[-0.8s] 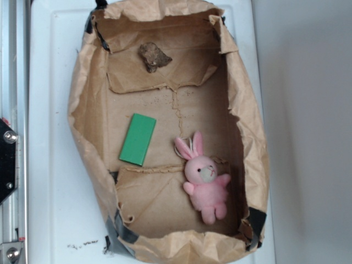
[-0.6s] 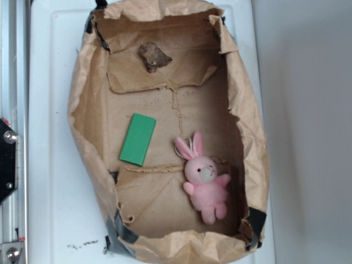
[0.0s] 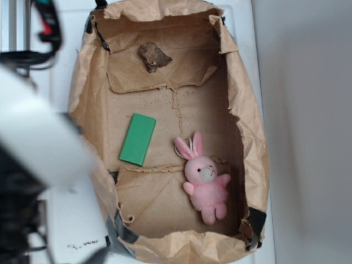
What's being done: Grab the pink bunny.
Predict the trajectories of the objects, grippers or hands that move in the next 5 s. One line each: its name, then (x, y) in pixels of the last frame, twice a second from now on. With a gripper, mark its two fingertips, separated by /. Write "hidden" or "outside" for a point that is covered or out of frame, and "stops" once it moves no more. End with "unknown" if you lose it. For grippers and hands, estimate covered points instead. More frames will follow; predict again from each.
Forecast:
pink plush bunny: (204, 180) (204, 180) (204, 180) (204, 180) (204, 180) (204, 180) (204, 181) (202, 183) (199, 186) (199, 187) (205, 188)
black robot gripper: outside (132, 212)/(133, 127) (165, 200)/(170, 118) (179, 195)/(185, 114) (172, 172)/(201, 107) (157, 172)/(205, 119) (156, 186)/(211, 134) (156, 201)/(214, 148) (150, 206)/(211, 151) (152, 206)/(211, 146) (164, 205)/(219, 147)

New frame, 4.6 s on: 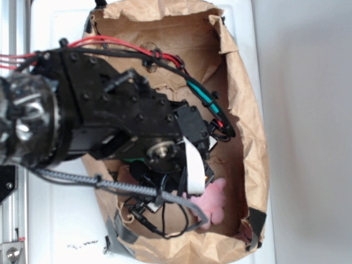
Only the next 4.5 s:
pink plush bunny: (199, 187) (206, 188) (213, 189) (220, 190) (220, 190) (213, 183) (186, 151) (171, 129) (172, 124) (170, 119)
green rectangular block: (137, 139) hidden hidden hidden hidden hidden (127, 137) stops
black robot gripper: (153, 205)/(211, 144) (167, 205)/(221, 148) (180, 204)/(231, 152) (193, 204)/(242, 156) (200, 202)/(236, 165) (199, 195)/(222, 168) (175, 165)/(188, 136) (158, 147)/(166, 116) (158, 142)/(167, 111) (153, 140)/(163, 107)

